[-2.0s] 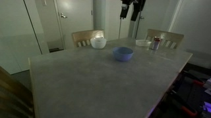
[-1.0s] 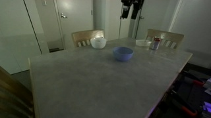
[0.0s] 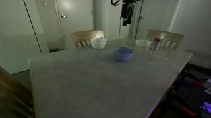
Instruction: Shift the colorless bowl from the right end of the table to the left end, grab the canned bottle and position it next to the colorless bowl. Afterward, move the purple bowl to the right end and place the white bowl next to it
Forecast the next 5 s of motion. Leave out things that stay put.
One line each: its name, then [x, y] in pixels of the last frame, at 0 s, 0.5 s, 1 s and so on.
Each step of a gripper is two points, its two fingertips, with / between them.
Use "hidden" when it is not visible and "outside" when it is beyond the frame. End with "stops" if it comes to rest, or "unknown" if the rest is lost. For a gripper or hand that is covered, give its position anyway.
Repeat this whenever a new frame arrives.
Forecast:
gripper: [128, 23]/[125, 25] [131, 24]/[128, 27] [134, 25]/[130, 28] [133, 25]/[130, 29] [133, 27]/[129, 31] [136, 30]/[131, 33] [142, 34]/[136, 35] [146, 40]/[139, 41] [143, 43]/[136, 43] [140, 40]/[133, 40] [141, 38]/[136, 38]

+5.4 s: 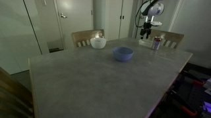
clear plastic container: [146, 43] [146, 43] [146, 43] [146, 42] [143, 39] [137, 31] [130, 26] [129, 24] [130, 24] [125, 24] [118, 23]
gripper: [147, 39]/[142, 40] [148, 43]/[144, 44] [146, 44]/[144, 44] [144, 43]/[144, 44] [141, 40]/[140, 40] [133, 31]/[133, 31] [126, 26]/[125, 26] [125, 25]/[125, 25] [126, 24]/[126, 25] [121, 25]/[121, 25] [113, 24]/[113, 24]

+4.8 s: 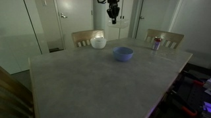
clear plastic container: [118, 24] [115, 25] [104, 35] [91, 48] [80, 60] [69, 71] [65, 76] stops
gripper: [115, 24]/[114, 24] [111, 25]/[111, 25] [98, 36]/[97, 36] [76, 48]/[75, 48] [57, 62]/[56, 62] [52, 75]/[51, 75] [53, 78]/[52, 79] [58, 75]/[50, 79] [59, 62]/[40, 68] [67, 47]/[51, 52] [78, 39]/[66, 42]

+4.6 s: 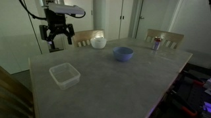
gripper: [69, 45]/[54, 49] [80, 38]/[69, 41] [97, 36]/[89, 39] [114, 37]/[108, 41] [126, 39]/[119, 41] [126, 39]/[119, 41] [130, 38]/[125, 42] [135, 36]/[130, 39] [140, 36]/[135, 38] [145, 34]/[140, 36] [152, 35]/[147, 36]

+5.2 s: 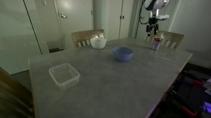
silver and red can: [156, 44] [156, 44] [156, 44] [156, 44] [153, 42] [148, 40] [143, 38] [134, 36] [125, 33] [116, 31] [107, 32]
gripper: [155, 35]/[150, 37] [159, 38]/[153, 39] [161, 39]/[155, 40] [161, 39]/[156, 40] [160, 39]/[155, 40] [155, 37]/[151, 38] [147, 34]/[142, 35] [137, 31]/[132, 32] [128, 28]/[123, 30] [120, 26]/[115, 28] [111, 26]/[106, 29]

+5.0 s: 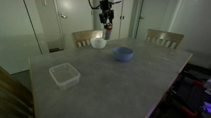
clear plastic container: [65, 76] [65, 76] [65, 76] [65, 76] [65, 76] [65, 76] [60, 78] stops
silver and red can: [107, 32] [98, 38] [93, 46] [94, 53] [96, 54] [86, 57] [78, 59] [79, 56] [80, 58] stops
gripper: [111, 26]/[106, 29] [102, 31]/[97, 34] [95, 37]/[91, 41] [97, 45]/[95, 49] [98, 44]/[95, 46] [90, 45]/[87, 47] [81, 50]/[77, 54] [83, 46]/[79, 51] [83, 49]/[80, 54] [82, 50]/[80, 56] [82, 49]/[81, 58]

